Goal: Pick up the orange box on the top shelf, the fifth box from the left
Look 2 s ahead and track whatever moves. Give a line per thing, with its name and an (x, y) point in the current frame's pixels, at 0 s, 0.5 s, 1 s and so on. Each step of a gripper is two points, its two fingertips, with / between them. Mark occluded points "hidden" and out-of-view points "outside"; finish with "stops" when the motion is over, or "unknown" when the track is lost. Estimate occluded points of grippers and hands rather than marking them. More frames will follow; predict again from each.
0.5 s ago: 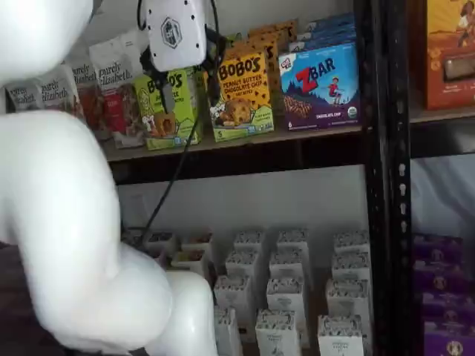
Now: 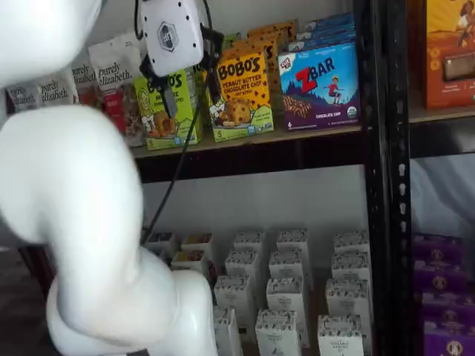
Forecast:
gripper: (176, 111)/(217, 100) (173, 109)/(212, 102) (173, 102)/(211, 96) (177, 96)/(214, 89) (182, 89)/(218, 81)

